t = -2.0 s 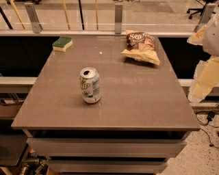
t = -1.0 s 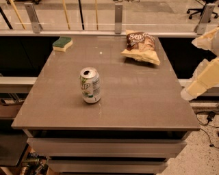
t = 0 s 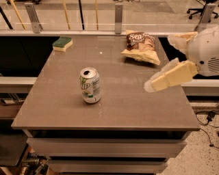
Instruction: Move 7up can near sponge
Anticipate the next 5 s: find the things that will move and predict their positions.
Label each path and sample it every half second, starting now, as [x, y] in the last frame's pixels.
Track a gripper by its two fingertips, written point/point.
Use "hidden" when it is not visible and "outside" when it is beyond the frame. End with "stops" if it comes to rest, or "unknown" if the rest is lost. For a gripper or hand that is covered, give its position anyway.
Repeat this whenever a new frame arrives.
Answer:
robot gripper: [146, 88]/[169, 37] [129, 87]/[153, 37] [125, 84]/[149, 34] [118, 88]/[142, 43] [106, 95]/[131, 52] [93, 102]/[119, 58] [84, 104]/[109, 62] [81, 101]/[100, 66] [81, 91]/[91, 73] [81, 90]/[89, 73] [79, 90]/[88, 73]

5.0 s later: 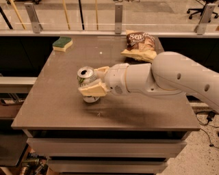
7up can: [89, 84] [84, 71] [80, 58] [76, 46] [74, 39] [73, 35] [75, 34] [79, 35] [83, 35] [79, 35] [77, 37]
robot gripper: [79, 90]/[88, 73] [75, 76]/[83, 60] [70, 62]/[79, 47] [66, 48]/[74, 35] [64, 40]/[72, 28] [63, 35]/[71, 24] [65, 33]/[73, 24] [70, 35]/[78, 25] [75, 35]/[82, 26] [70, 35]/[78, 26] [68, 36]/[76, 28]

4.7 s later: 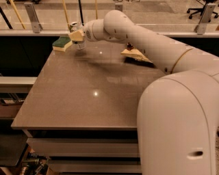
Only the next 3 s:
7up can: [78, 36] [76, 37] [75, 39] [73, 41] stops
robot gripper: [69, 35]/[77, 26] [67, 37]/[75, 28] [66, 39]/[74, 30] [65, 40]/[73, 32] [64, 40]/[72, 32] [63, 42]/[73, 31] [59, 48]/[76, 30]

